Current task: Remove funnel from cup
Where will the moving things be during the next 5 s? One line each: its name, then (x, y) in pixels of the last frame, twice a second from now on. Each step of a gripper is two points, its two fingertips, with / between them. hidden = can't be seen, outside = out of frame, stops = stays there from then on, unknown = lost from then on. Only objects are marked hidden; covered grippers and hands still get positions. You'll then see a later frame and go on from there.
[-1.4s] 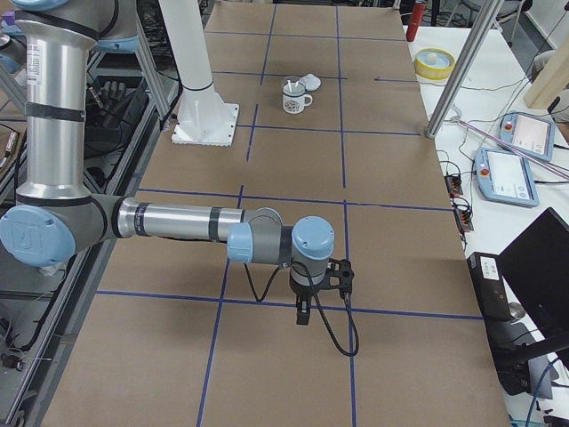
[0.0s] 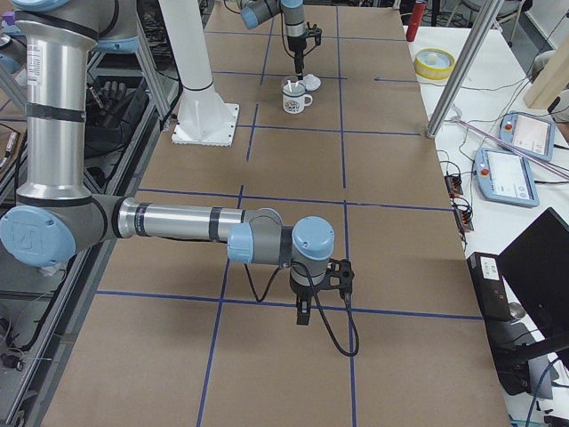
clear glass funnel: (293, 87) (294, 88) (294, 88) (294, 87) (300, 81) (325, 71) (350, 60) (369, 55) (371, 72) (363, 77) (357, 82)
robot's left gripper: (300, 73)/(299, 84) (296, 87)/(295, 96) (295, 95)/(294, 100) (294, 96)/(294, 96) (293, 84)/(293, 84) (316, 50)/(316, 50) (349, 40)/(349, 40) (376, 50)/(376, 50) (374, 65)/(374, 65) (366, 71)/(366, 70) (360, 78)/(360, 77)

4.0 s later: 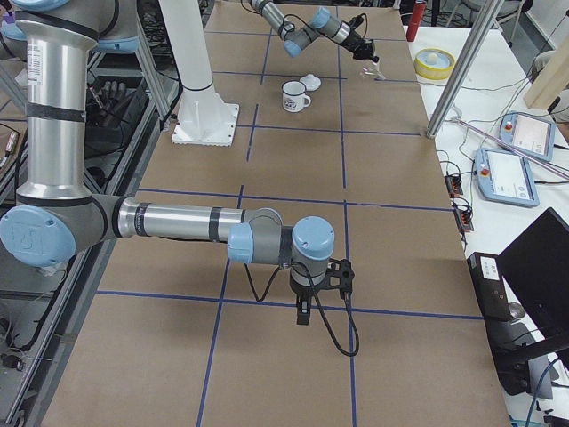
clear glass funnel: (372, 71) (364, 77) (357, 82) stops
robot's left gripper: (374, 65)/(375, 64) (367, 70)/(367, 69) (360, 77)/(360, 77) (355, 80)/(362, 76) (346, 76)/(356, 73) (329, 68)/(335, 72) (315, 71)/(316, 79) (315, 70)/(313, 79) (316, 73)/(314, 81) stops

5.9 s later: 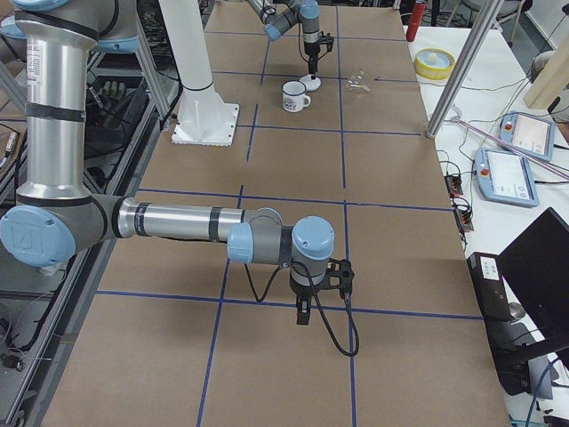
white lid with knob: (309, 83) (309, 83) (309, 83) (308, 80) (307, 72) (303, 60) (299, 68) (298, 77) (298, 81) stops
robot's left gripper: (313, 76)/(311, 83) (311, 78)/(309, 85) (310, 79)/(308, 85) (309, 79)/(308, 82) (307, 69)/(306, 73) (304, 54)/(303, 58) (295, 66)/(296, 70) (300, 75)/(300, 79) (298, 78)/(299, 81) stops

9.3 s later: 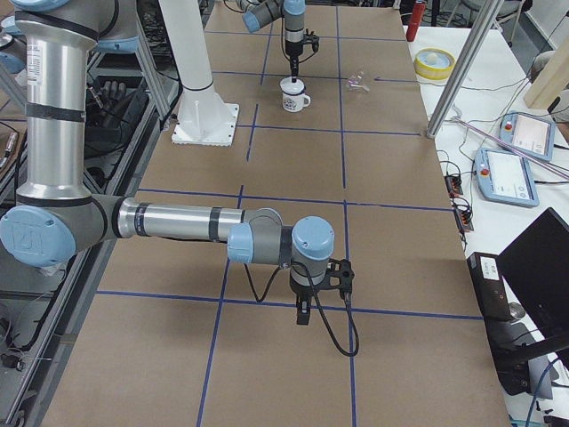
robot's left gripper: (292, 81)/(292, 85) (292, 82)/(292, 86) (292, 82)/(293, 86) (294, 82)/(294, 86) (296, 80)/(296, 85) (296, 80)/(296, 85) (296, 79)/(296, 85) (296, 75)/(296, 86) (304, 69)/(305, 79) (329, 47)/(329, 56) (343, 15)/(340, 24)

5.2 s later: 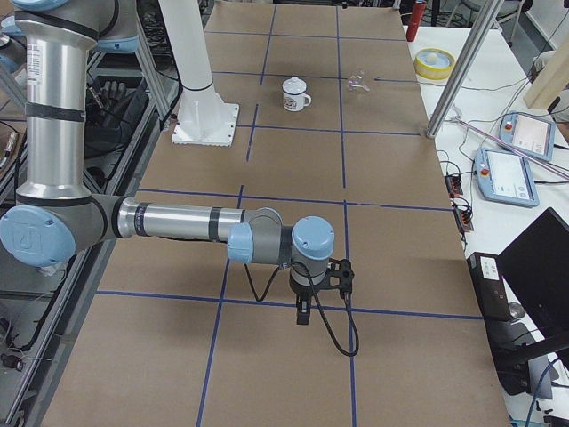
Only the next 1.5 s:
robot's left gripper: (344, 3)/(342, 12) outside outside/(321, 1) outside/(317, 1)

